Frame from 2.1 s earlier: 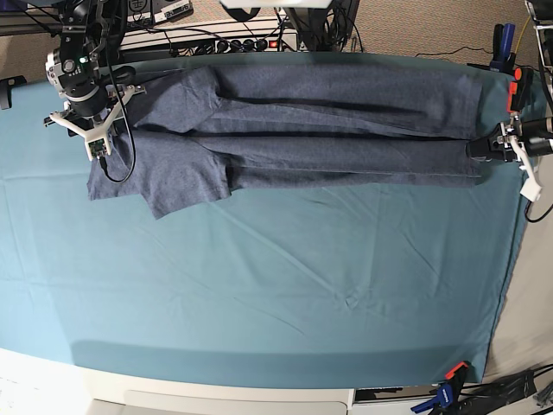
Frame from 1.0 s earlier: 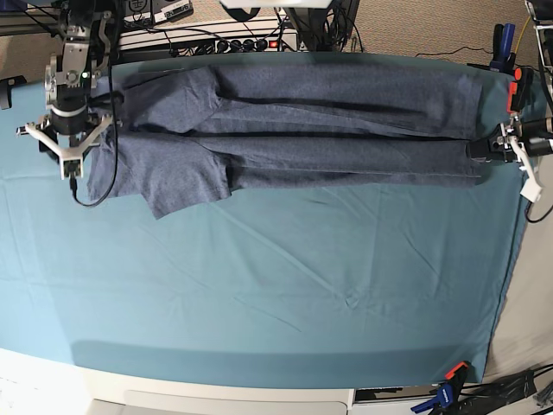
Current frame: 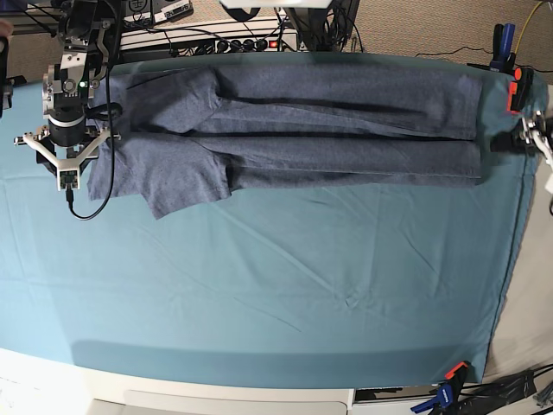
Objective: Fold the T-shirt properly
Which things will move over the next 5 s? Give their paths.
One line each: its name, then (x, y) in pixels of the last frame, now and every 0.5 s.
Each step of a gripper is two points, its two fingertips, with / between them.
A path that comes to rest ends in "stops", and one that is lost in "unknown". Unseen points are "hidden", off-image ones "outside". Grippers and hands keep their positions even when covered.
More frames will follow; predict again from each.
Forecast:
navy T-shirt: (276, 131) (276, 131) (276, 131) (276, 131) (276, 130) (267, 132) (251, 132) (237, 131) (228, 131) (224, 131) (222, 131)
robot's left gripper: (506, 154)/(495, 154) (494, 149)/(483, 149) (481, 149)/(470, 150) (465, 146)/(458, 146) (460, 139)/(458, 138) (431, 150)/(430, 149) (383, 153)/(382, 152) (349, 144)/(348, 142) (304, 142)/(302, 140) (304, 141)/(302, 139) (297, 140)/(295, 138)

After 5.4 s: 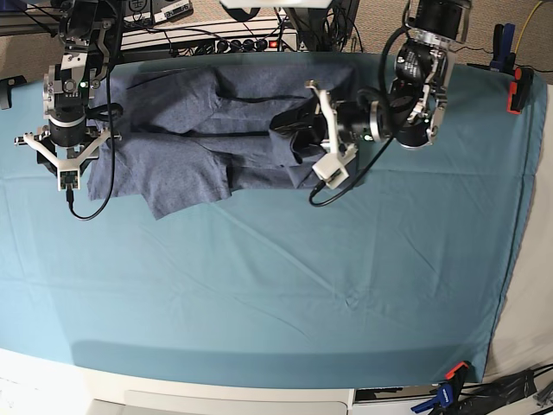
robot's left gripper: (279, 134)/(277, 132) (281, 144)/(274, 135) (271, 149)/(260, 135) (273, 169)/(263, 150) (336, 199)/(335, 198) (345, 165)/(344, 164) (351, 171)/(350, 170) (335, 162)/(334, 161) (310, 147)/(309, 146) (286, 119)/(285, 118) (261, 100)/(261, 99)

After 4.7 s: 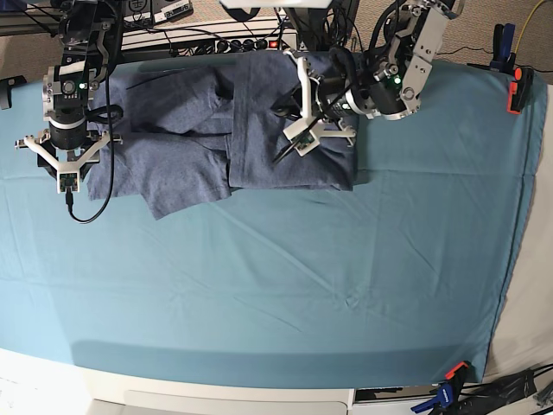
navy T-shirt: (222, 128) (222, 128) (222, 128) (222, 128) (222, 128) (224, 128) (225, 128) (232, 129) (250, 128) (267, 127) (278, 127)
robot's left gripper: (278, 113)/(277, 112) (265, 99)/(264, 98) (269, 107)/(262, 94) (272, 110)/(264, 98) (272, 111)/(264, 99) (272, 111)/(264, 99) (274, 113)/(267, 101) (337, 139)/(327, 127) (351, 149)/(341, 137) stops
robot's right gripper: (79, 170)/(61, 170) (64, 168)/(39, 167) (90, 150)/(74, 144) (103, 136)/(87, 131) (123, 141)/(106, 138) (116, 137)/(115, 137) (122, 143)/(121, 143) (138, 152)/(136, 153) (181, 148)/(179, 148) (258, 135)/(257, 136) (282, 135)/(280, 136)

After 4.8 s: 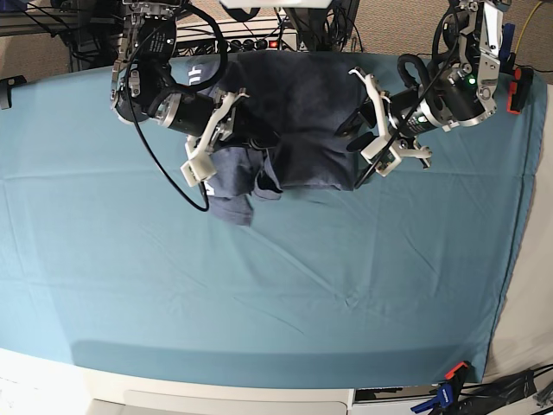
robot's left gripper: (351, 149)/(341, 137) (351, 149)/(341, 137) (351, 149)/(341, 138) (351, 149)/(341, 138) (354, 153)/(344, 142) (353, 162)/(343, 151) (277, 116)/(263, 92) (257, 108)/(245, 83) (254, 109)/(243, 86) (256, 101)/(250, 89) (266, 101)/(265, 99)
robot's right gripper: (277, 132)/(275, 133) (290, 136)/(288, 137) (309, 135)/(307, 136) (310, 145)/(303, 151) (359, 124)/(349, 142) (258, 186)/(238, 198) (173, 172)/(153, 179) stops

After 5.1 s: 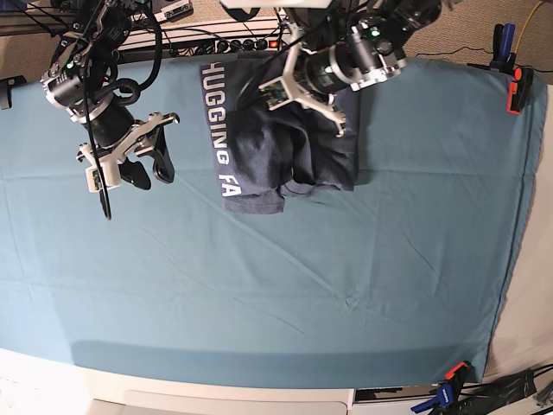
navy T-shirt: (283, 126) (283, 126) (283, 127) (284, 127) (284, 127) (284, 127) (284, 127) (284, 127) (286, 129) (287, 132) (290, 135)
robot's left gripper: (277, 100)/(276, 98) (314, 95)/(314, 94) (347, 107)/(347, 105) (370, 204)/(360, 192) (339, 202)/(328, 188) (333, 203)/(321, 189) (315, 203)/(302, 188) (309, 192)/(296, 179) (307, 199)/(307, 198) (327, 217)/(326, 217) (367, 225)/(359, 217)

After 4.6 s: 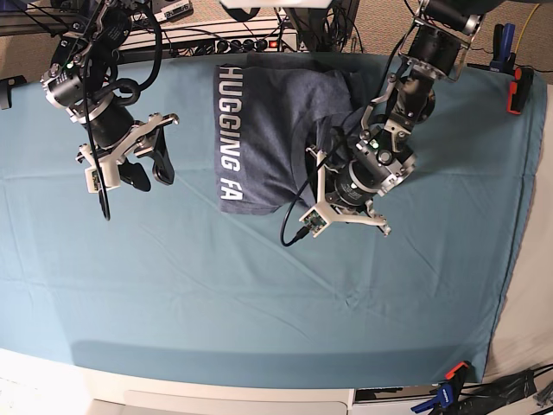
robot's left gripper: (329, 218)/(328, 217) (368, 226)/(355, 213) (361, 218)/(346, 204) (455, 247)/(438, 238) (461, 250)/(444, 240) (451, 228)/(434, 218) (427, 161)/(414, 152) (409, 129)/(405, 125) (392, 70)/(391, 70) (347, 53)/(347, 52) (322, 66)/(322, 65)
robot's right gripper: (173, 171)/(153, 178) (172, 172)/(152, 178) (194, 163)/(174, 172) (288, 111)/(272, 128) (268, 91)/(251, 107) (300, 109)/(282, 130) (242, 199)/(218, 212) (230, 223)/(210, 231) (231, 233)/(211, 240) (241, 230)/(222, 239) (241, 229)/(222, 238)

